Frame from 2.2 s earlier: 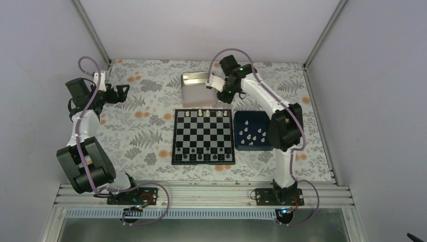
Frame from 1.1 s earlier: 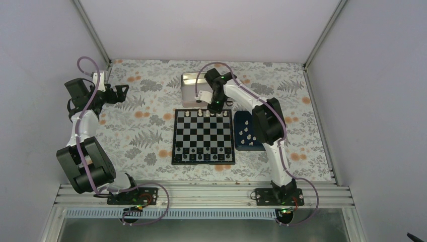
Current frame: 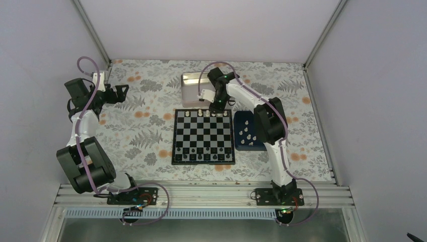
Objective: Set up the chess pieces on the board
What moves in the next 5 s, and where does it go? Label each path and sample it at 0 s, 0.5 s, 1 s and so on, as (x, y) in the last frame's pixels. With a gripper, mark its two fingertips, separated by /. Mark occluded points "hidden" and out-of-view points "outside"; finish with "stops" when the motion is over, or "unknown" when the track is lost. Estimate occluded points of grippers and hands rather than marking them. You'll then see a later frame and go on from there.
white chess pawn: (246, 122) (246, 122) (246, 122) hidden hidden hidden hidden hidden hidden hidden (226, 120)
robot's right gripper: (214, 113)/(216, 107) (249, 107)/(254, 101) (251, 126)/(255, 121) (246, 125)/(250, 120) (246, 123)/(248, 121) (246, 114)/(246, 113) (227, 114)/(228, 114) (226, 118)/(226, 117) (226, 120)/(226, 118) (225, 121)/(228, 117) (241, 120)/(244, 114)

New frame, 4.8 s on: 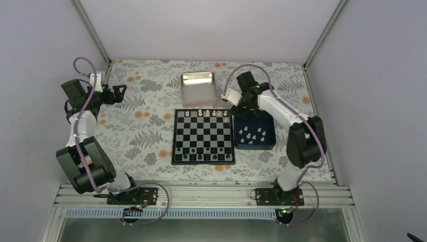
white chess pawn: (246, 128) (246, 128) hidden hidden hidden hidden hidden hidden hidden hidden (219, 120)
robot's right gripper: (233, 115)/(237, 109) (246, 130)/(250, 125) (244, 131)/(248, 126) (245, 129)/(246, 127) (240, 111)/(241, 110) (220, 117)/(220, 116) (219, 119)/(219, 118) (219, 120)/(220, 118) (220, 120)/(221, 118) (221, 121)/(222, 117) (249, 115)/(252, 110)

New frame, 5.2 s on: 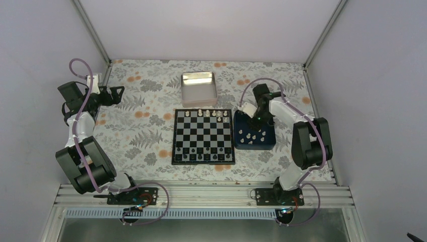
robot's right gripper: (250, 129)/(254, 124) (247, 134)/(251, 129) (247, 135)/(251, 130) (248, 136)/(252, 132) (249, 136)/(252, 131) (248, 136)/(252, 131) (248, 137)/(252, 133) (249, 136)/(250, 134) (242, 122)/(243, 121) (207, 107)/(208, 105) (185, 113)/(185, 111)

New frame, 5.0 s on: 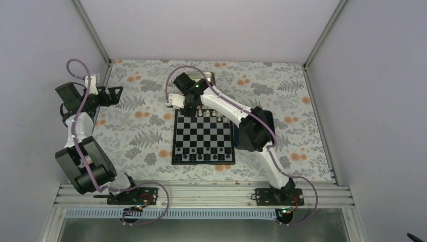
robot's right gripper: (185, 113)/(185, 111) (181, 113)/(181, 111) (180, 113)/(180, 111) (181, 114)/(181, 112) (181, 114)/(182, 111) (181, 114)/(182, 108) (211, 104)/(214, 95) (244, 131)/(248, 124) (239, 133)/(243, 127) (240, 132)/(241, 129) (238, 121)/(239, 120)

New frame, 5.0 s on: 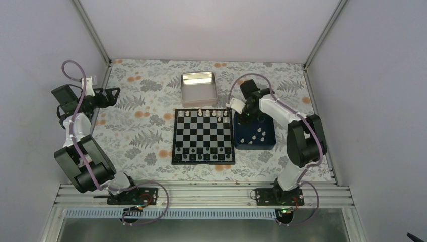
robot's right gripper: (239, 122)/(239, 121) (218, 112)/(219, 110) (213, 118)/(213, 117) (213, 119)/(213, 118) (212, 121)/(214, 118) (214, 118)/(216, 112) (251, 124)/(255, 118) (258, 129)/(263, 124) (259, 130)/(261, 127) (258, 124)/(259, 123) (219, 103)/(219, 102)

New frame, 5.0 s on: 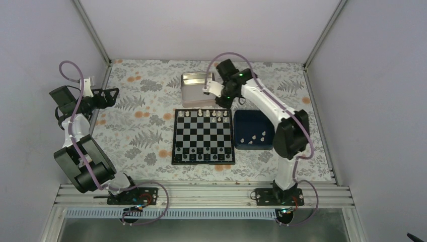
robot's right gripper: (219, 103)/(220, 102) (207, 119)/(207, 118) (206, 120)/(207, 119) (206, 122)/(207, 117) (235, 103)/(240, 95) (259, 131)/(265, 124) (261, 133)/(267, 127) (264, 134)/(268, 129) (265, 132)/(267, 131) (234, 106)/(235, 104) (202, 112)/(202, 110)

